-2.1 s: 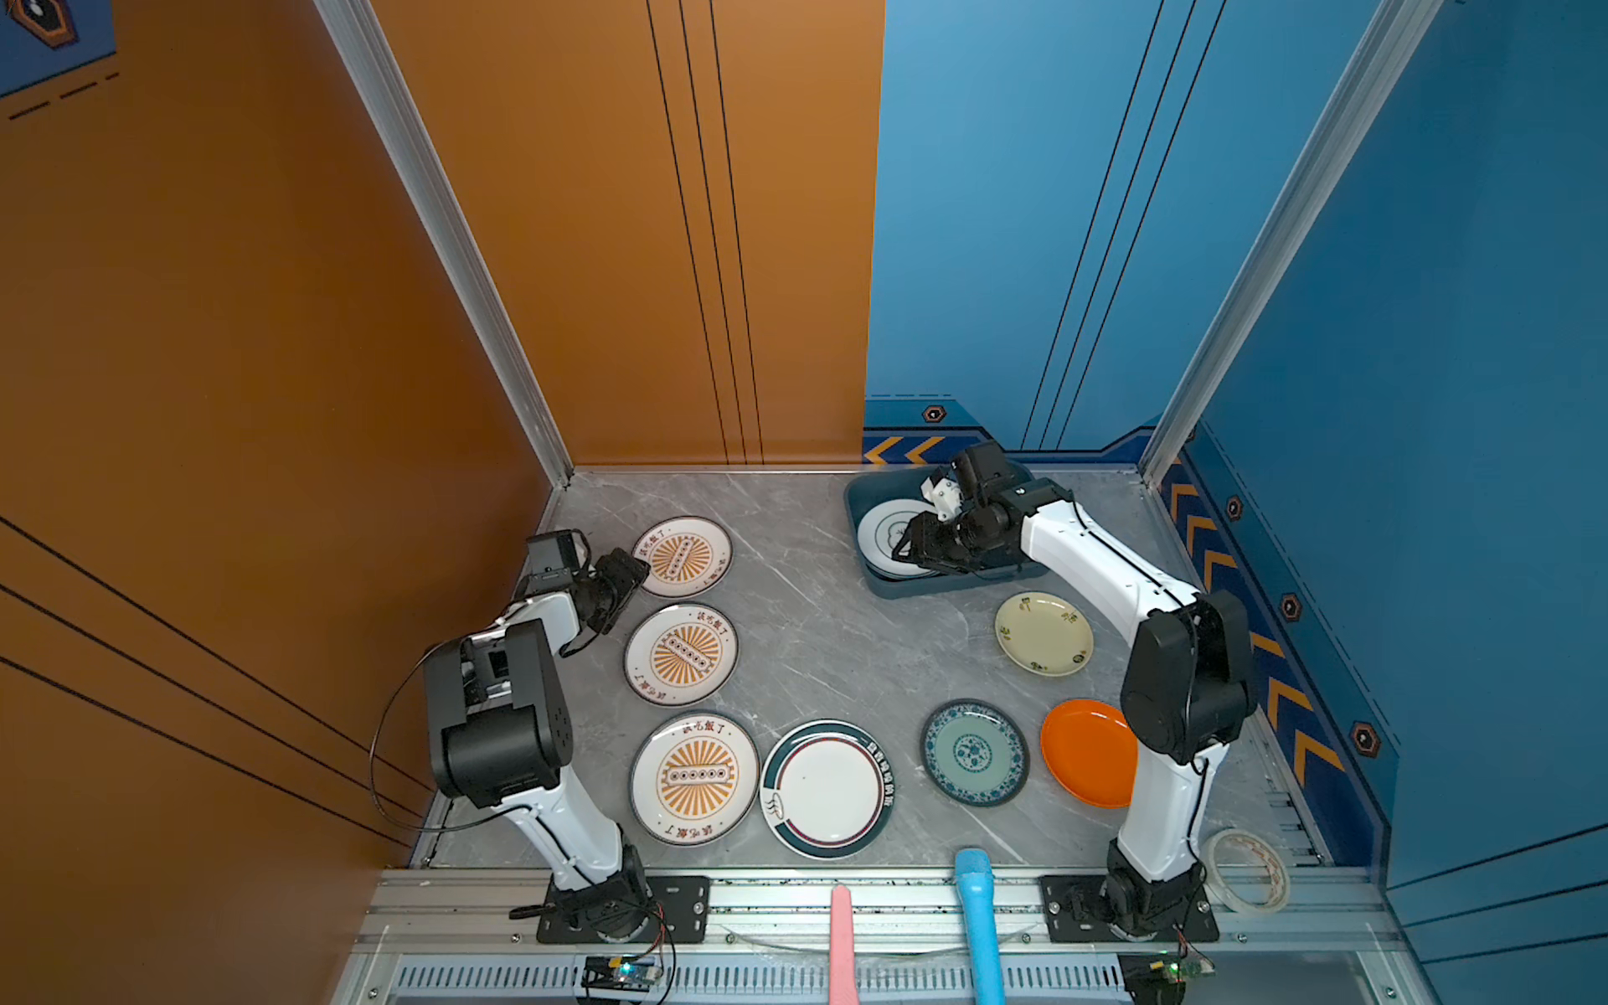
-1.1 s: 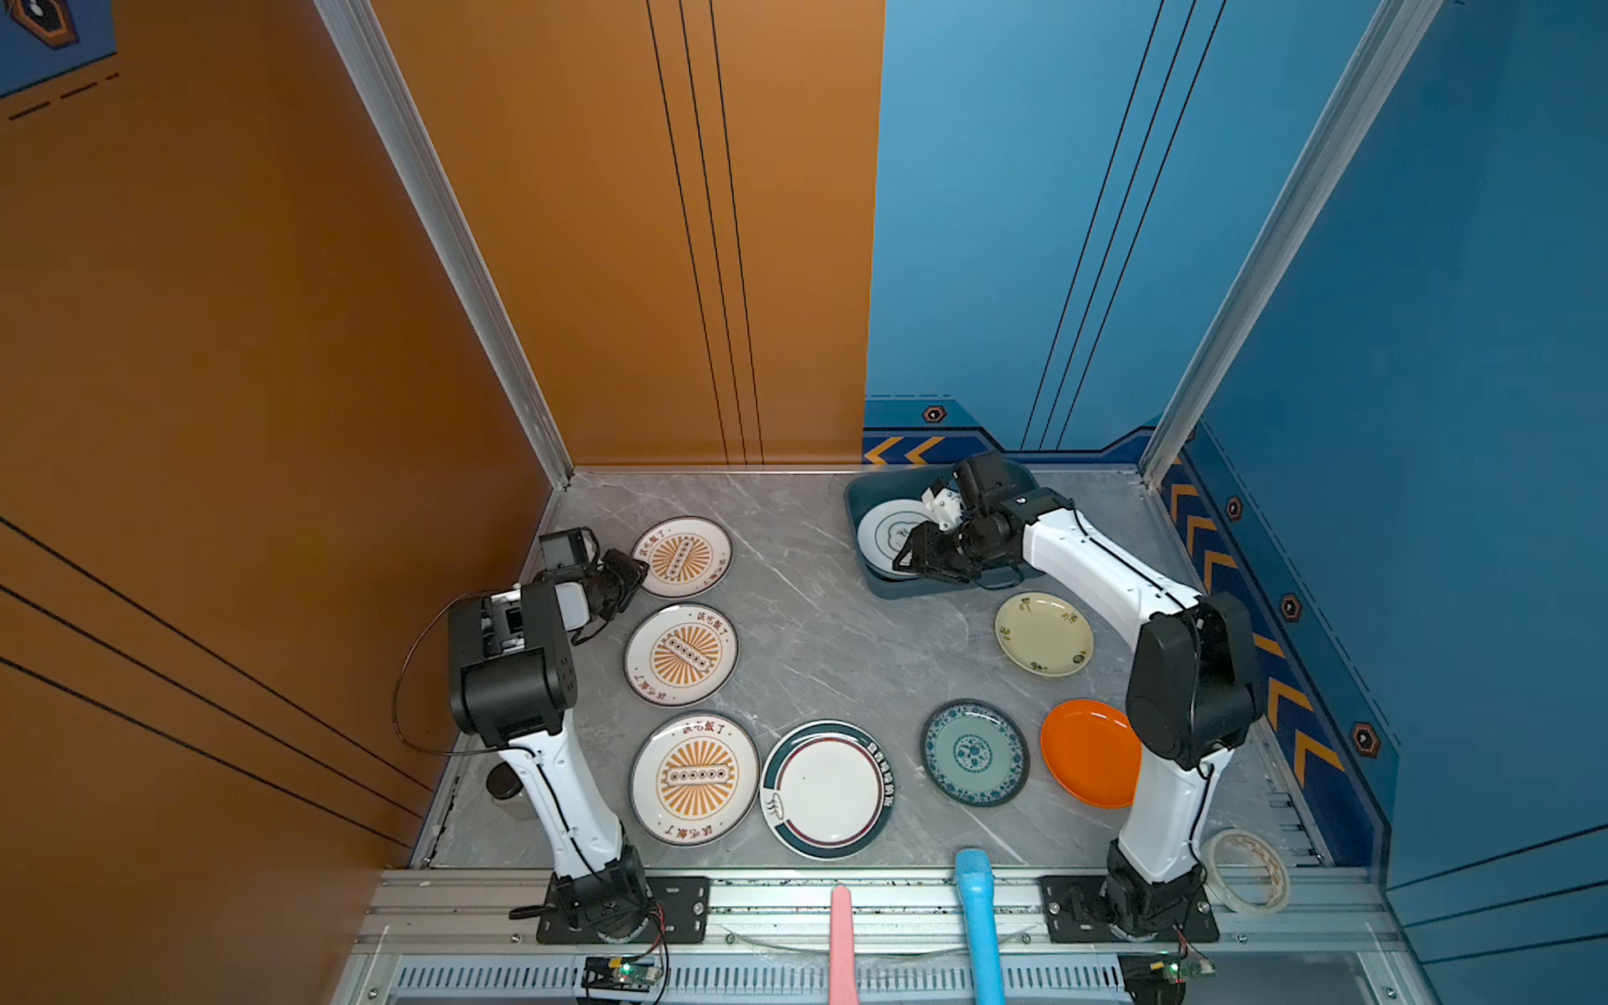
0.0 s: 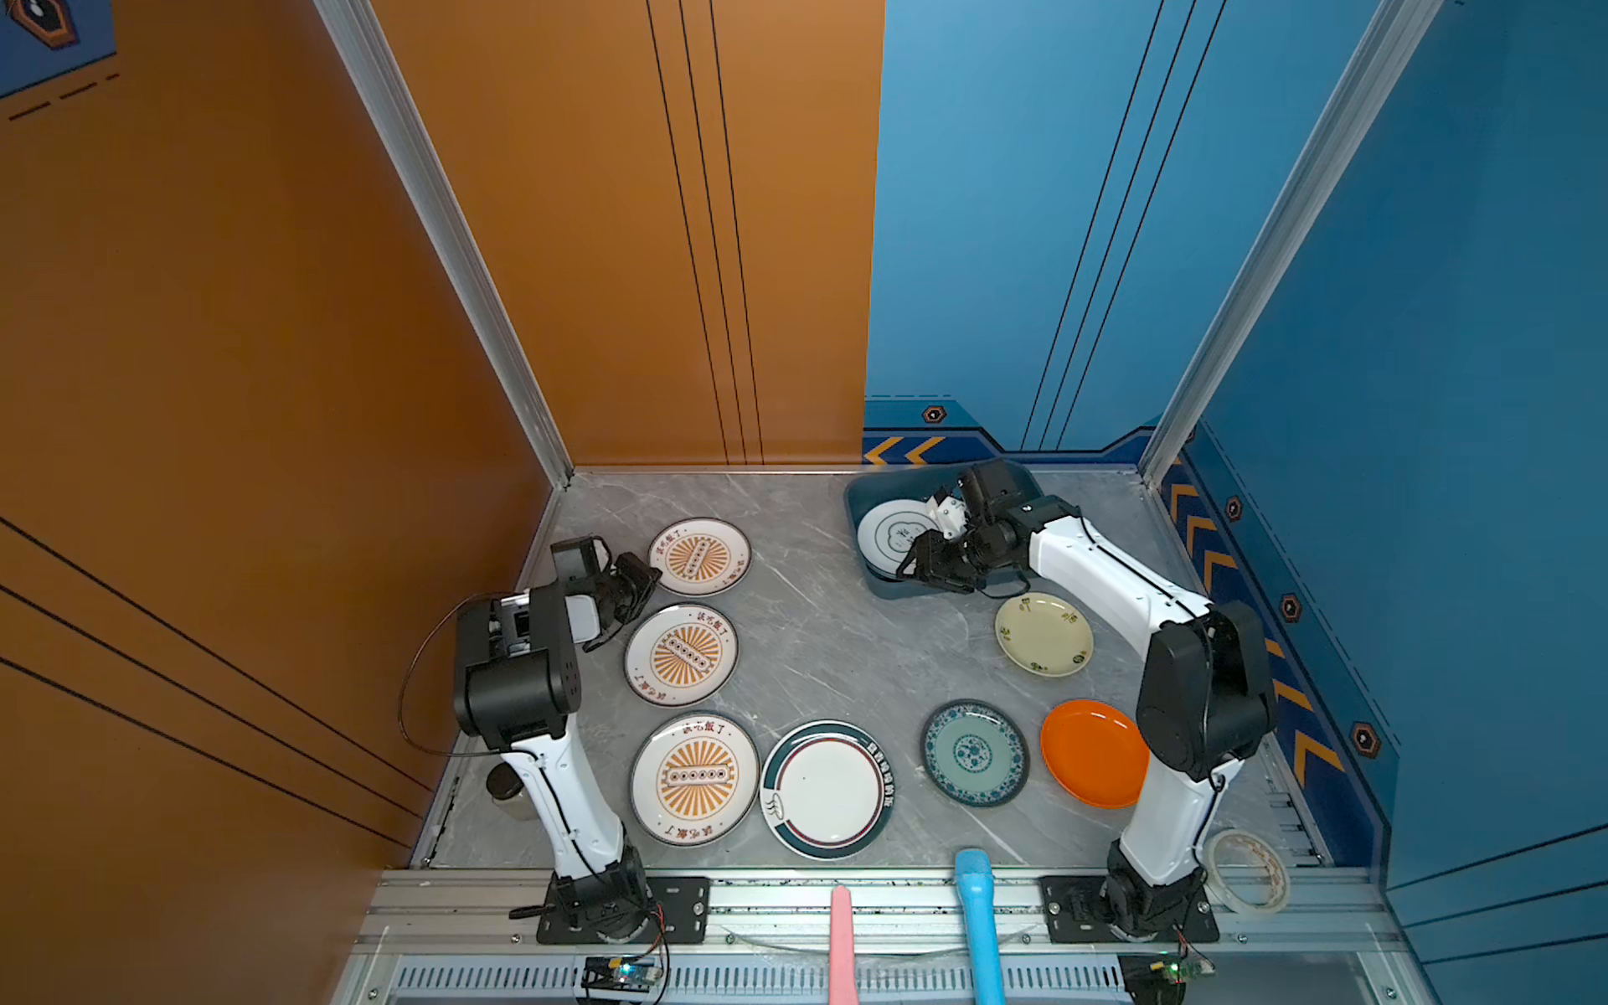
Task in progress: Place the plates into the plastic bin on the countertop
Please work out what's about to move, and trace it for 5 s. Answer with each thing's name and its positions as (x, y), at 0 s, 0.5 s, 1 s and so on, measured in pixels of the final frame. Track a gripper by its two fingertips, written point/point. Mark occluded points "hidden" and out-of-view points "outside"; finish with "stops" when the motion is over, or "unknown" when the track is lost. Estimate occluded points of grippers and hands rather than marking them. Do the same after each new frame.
white plate with orange sunburst: (699, 555) (711, 540) (784, 573) (816, 592) (824, 589) (875, 559) (922, 539) (928, 536) (921, 534) stops
robot's left gripper: (660, 573)/(661, 571) (668, 558)/(669, 556) (736, 583)/(737, 581) (767, 585)/(768, 584) (776, 584)/(777, 582) (754, 599)/(789, 578) (674, 622)/(719, 593) (640, 648)/(683, 611) (631, 660)/(672, 620) stops
robot's right gripper: (898, 575)/(922, 582) (876, 561)/(908, 576) (855, 560)/(878, 576) (853, 573)/(866, 583) (858, 593)/(860, 595) (887, 573)/(889, 575) (957, 536)/(959, 538) (953, 540)/(955, 542) (943, 535)/(945, 538) (935, 544)/(947, 553) (937, 538)/(960, 549)

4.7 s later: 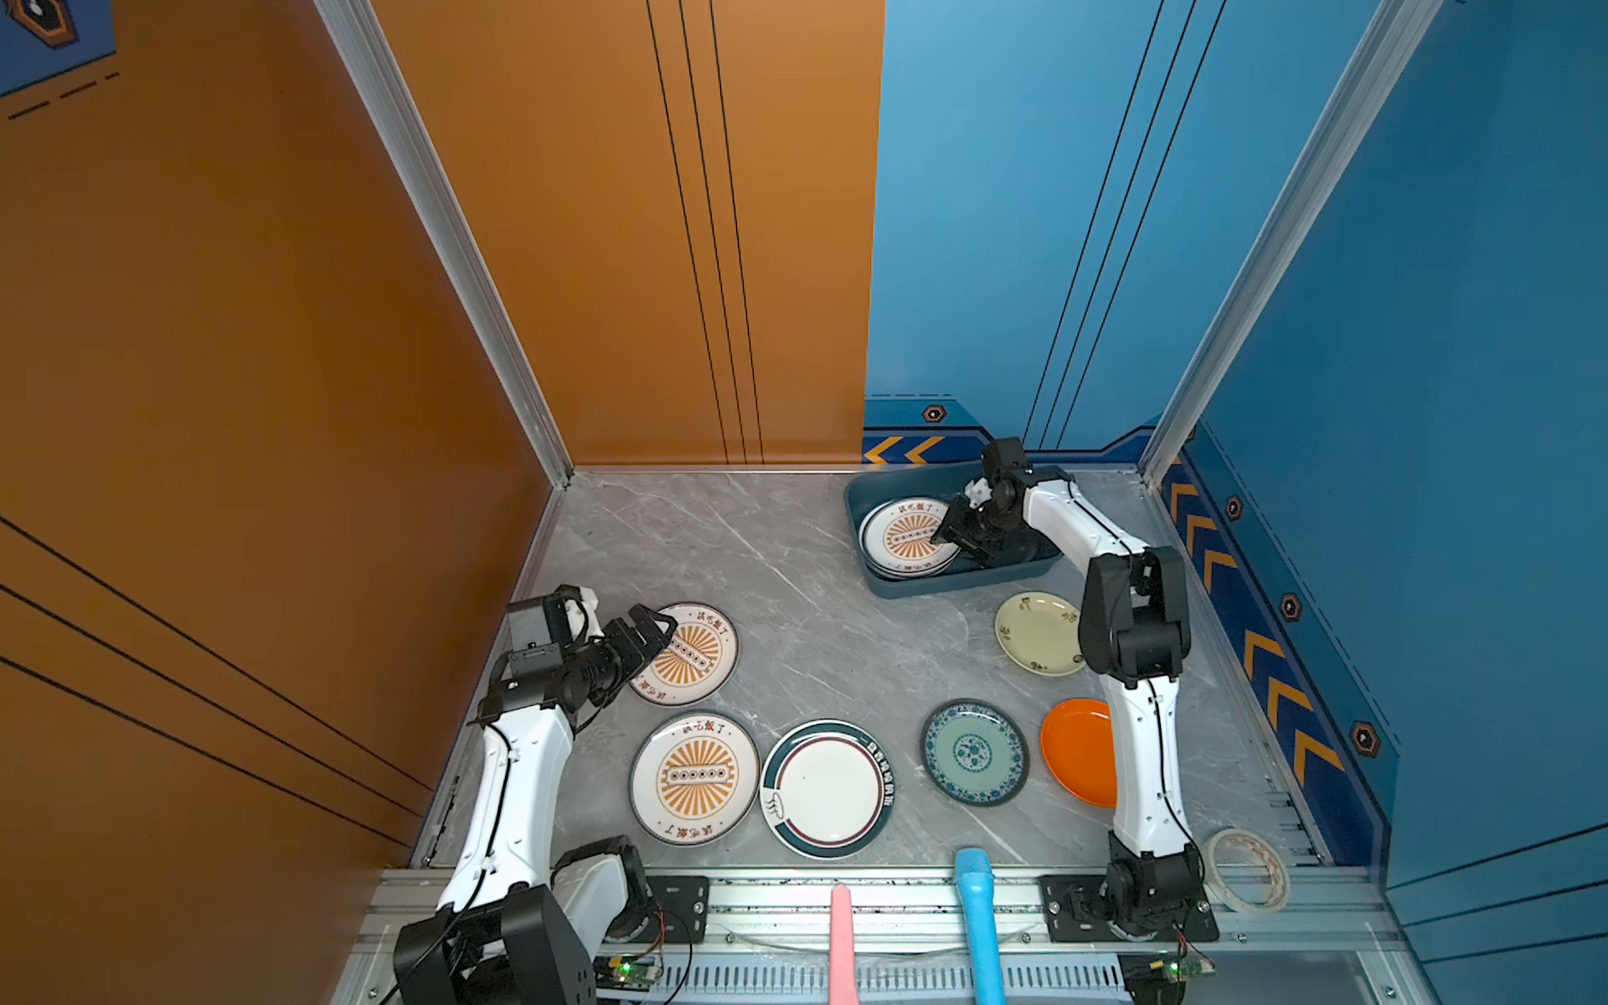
white plate with orange sunburst: (681, 653) (681, 653) (681, 653) (681, 653) (681, 653) (681, 653) (683, 651) (685, 649) (692, 643) (702, 635) (718, 628)
robot's left gripper: (634, 664)/(674, 623) (634, 664)/(674, 623) (631, 665)/(671, 624) (619, 686)/(660, 641) (615, 695)/(656, 647) (624, 691)/(655, 650) (630, 682)/(654, 649) (638, 676)/(652, 657) (645, 669)/(652, 659) (657, 654)/(659, 651) (669, 652)/(670, 650)
robot's right gripper: (933, 541)/(951, 552) (942, 538)/(966, 548) (919, 522)/(945, 529) (823, 582)/(848, 584) (818, 600)/(843, 603) (817, 602)/(842, 604) (819, 609)/(843, 612) (822, 604)/(846, 609) (830, 607)/(854, 613) stops

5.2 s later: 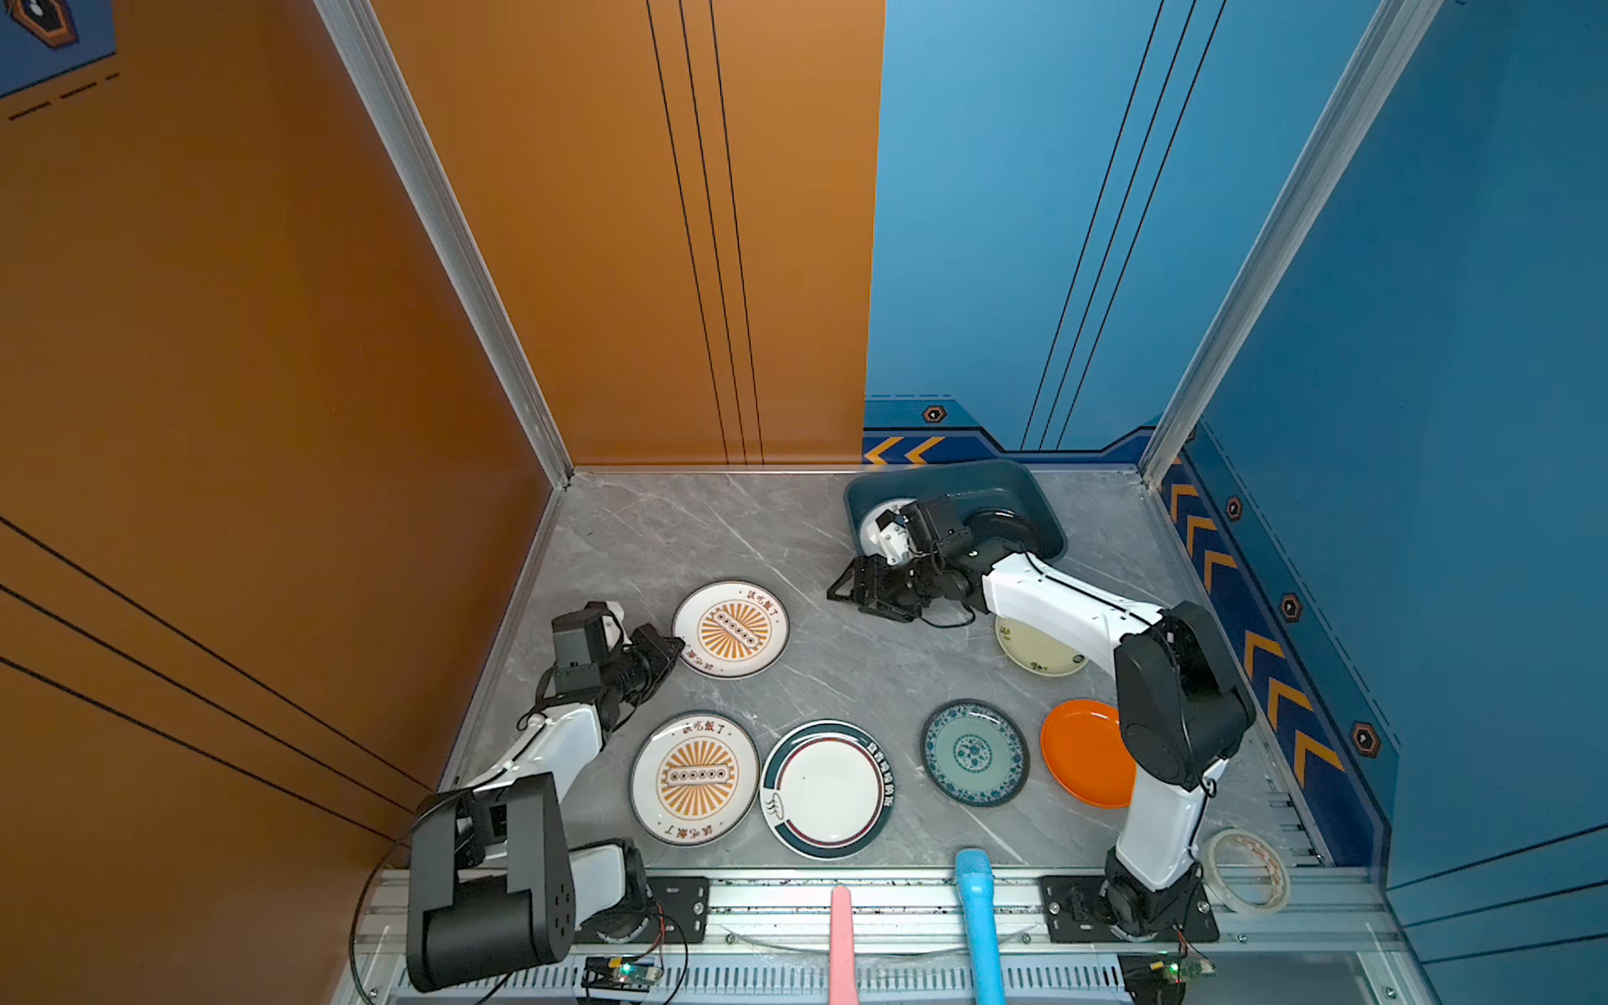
white plate with orange sunburst: (731, 628) (779, 605) (805, 600) (849, 578) (909, 533) (920, 539) (920, 539) (917, 539) stops
robot's left gripper: (681, 644)/(682, 642) (725, 606)/(727, 605) (752, 609)/(753, 607) (745, 609)/(771, 590) (730, 616)/(771, 593) (719, 622)/(760, 597) (717, 626)/(758, 601) stops
robot's right gripper: (829, 596)/(858, 608) (822, 590)/(845, 603) (833, 597)/(837, 601) (869, 580)/(872, 582) (946, 513)/(948, 516) (949, 532)/(951, 534) (949, 531)/(952, 533) (948, 541)/(960, 550) (948, 535)/(964, 546) stops

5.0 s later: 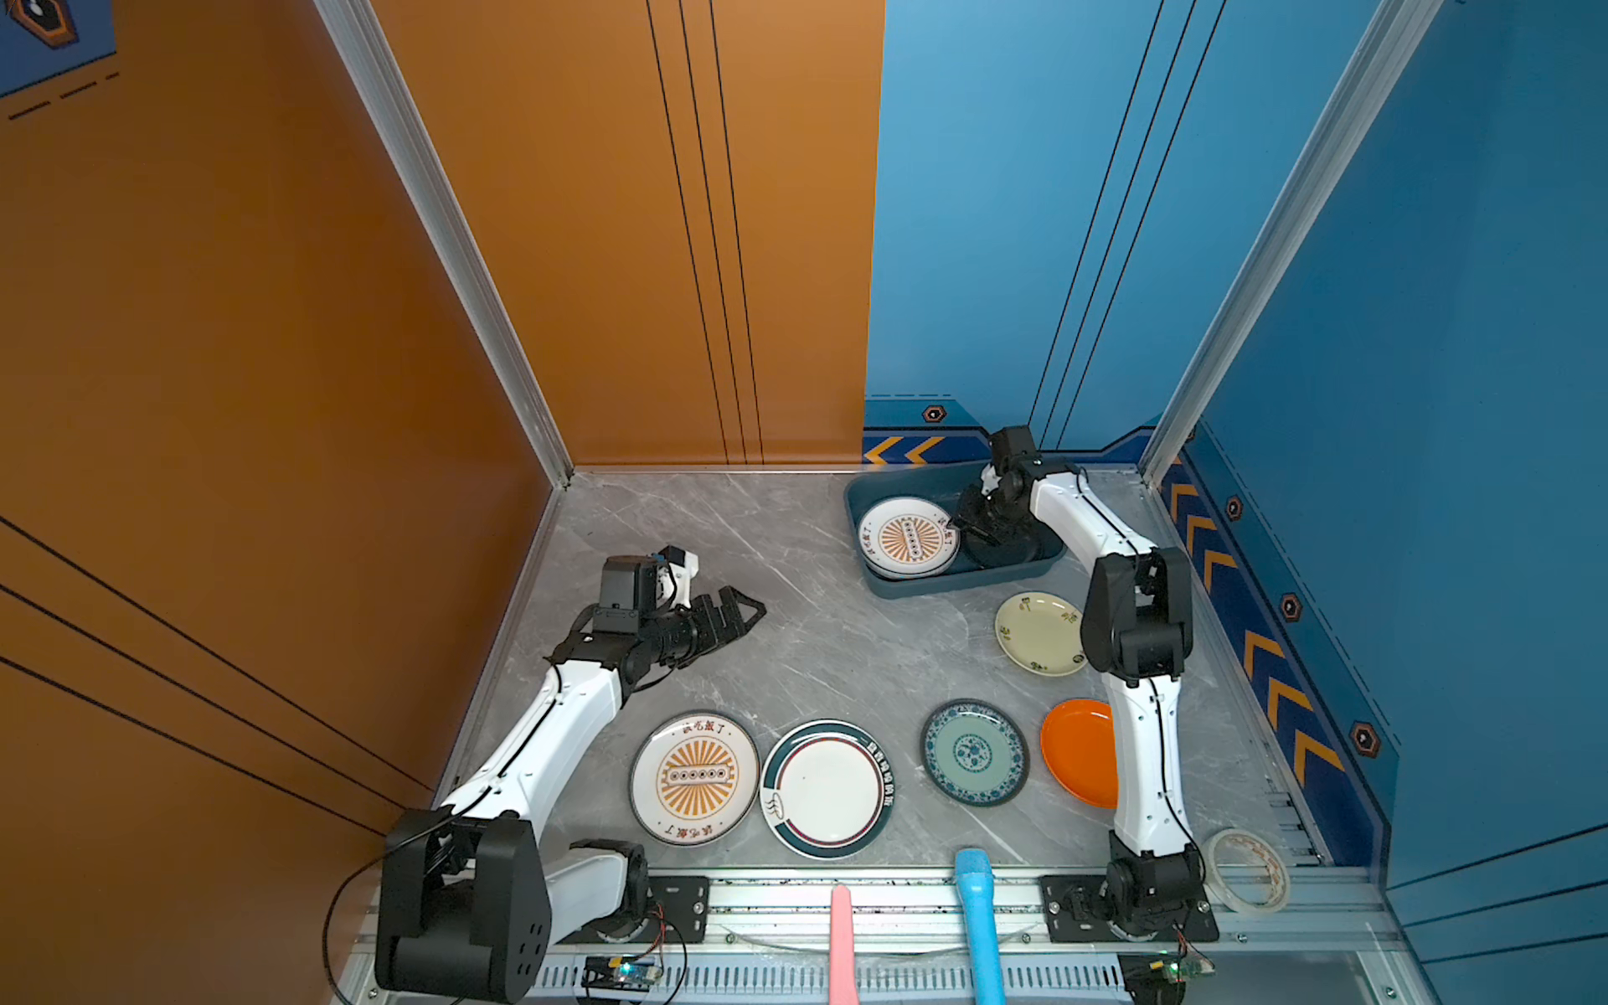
cream plate: (1043, 633) (1043, 633) (1043, 633) (1043, 633) (1043, 633) (1043, 633) (1050, 638) (1018, 653) (945, 618) (885, 590) (874, 590)
robot's left gripper: (722, 634)/(765, 610) (801, 648)/(849, 640) (908, 648)/(957, 643) (945, 646)/(986, 638) (980, 663)/(1011, 655) (998, 645)/(1017, 638) (1007, 638)/(1009, 637) (974, 642)/(977, 642) (900, 595)/(903, 595) (840, 585)/(842, 584) (829, 579)/(832, 579)
robot's right gripper: (949, 525)/(969, 536) (978, 503)/(999, 514) (1002, 534)/(1023, 546) (1032, 538)/(1052, 553) (1037, 547)/(1056, 562) (1037, 553)/(1056, 568) (1035, 553)/(1054, 568) (1034, 546)/(1053, 562) (983, 547)/(1004, 561) (936, 563)/(955, 575) (903, 578)/(918, 586)

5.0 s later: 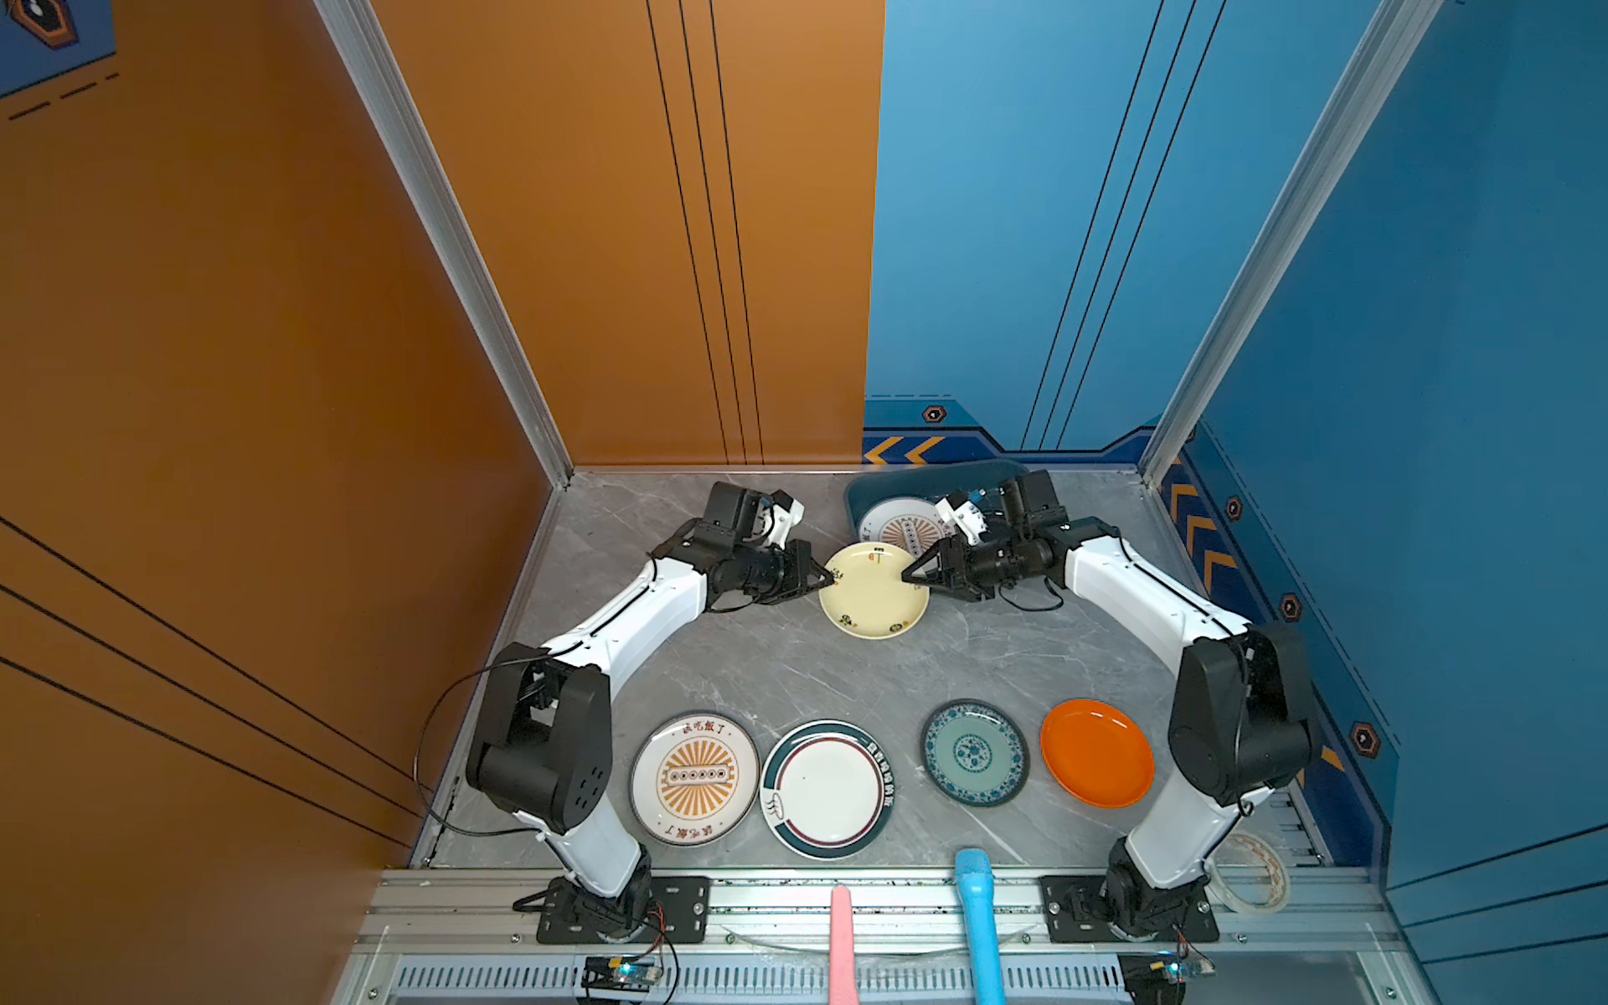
cream plate: (874, 590) (872, 585) (901, 583) (977, 513) (1007, 513) (1010, 523) (1009, 530) stops
robot's left gripper: (829, 579)/(832, 579) (830, 579)/(832, 578) (811, 603)/(837, 598) (767, 586)/(819, 580) (757, 610)/(809, 602) (760, 612)/(811, 603) (762, 614)/(812, 605) (764, 606)/(814, 597) (763, 606)/(814, 597) (764, 607)/(814, 598) (805, 627)/(855, 629)
robot's right gripper: (903, 578)/(918, 586) (894, 587)/(898, 589) (915, 588)/(918, 589) (1009, 509)/(1012, 511) (1029, 514)/(1033, 516) (1032, 524)/(1036, 526) (1031, 530)/(1035, 532) (1022, 545)/(1037, 551) (1026, 539)/(1048, 546) (1031, 541)/(1054, 547) (984, 515)/(1013, 522)

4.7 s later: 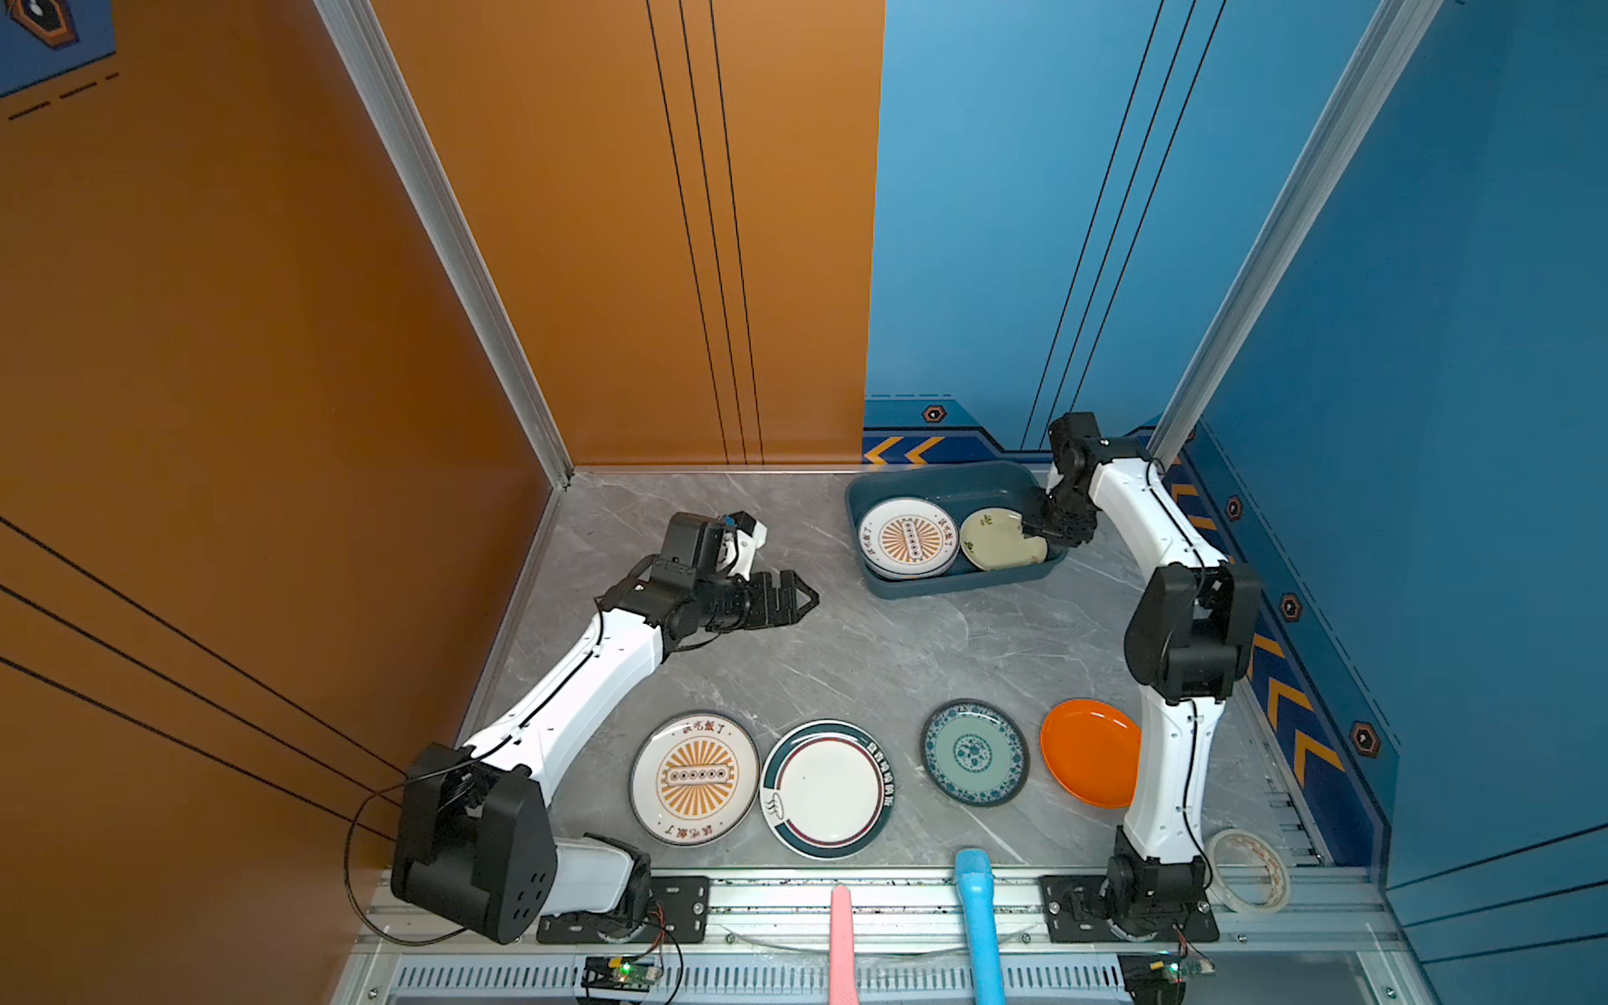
teal patterned plate: (975, 751) (975, 751) (975, 751) (975, 751) (975, 751) (975, 751) (975, 751) (974, 753) (964, 749) (931, 696) (874, 623)
robot's left gripper: (768, 608)/(818, 600) (831, 649)/(880, 659) (851, 673)/(898, 690) (854, 671)/(899, 692) (884, 715)/(919, 733) (898, 729)/(924, 742) (925, 718)/(947, 728) (936, 723)/(943, 726) (930, 720)/(932, 721) (896, 669)/(898, 669) (833, 610)/(835, 610)
robot's right gripper: (1026, 535)/(1049, 541) (956, 529)/(985, 535) (952, 532)/(979, 540) (964, 530)/(991, 538) (963, 548)/(990, 555) (960, 558)/(988, 565) (963, 575)/(990, 582) (965, 580)/(992, 587) (972, 584)/(999, 591) (971, 588)/(999, 597) (946, 589)/(972, 601)

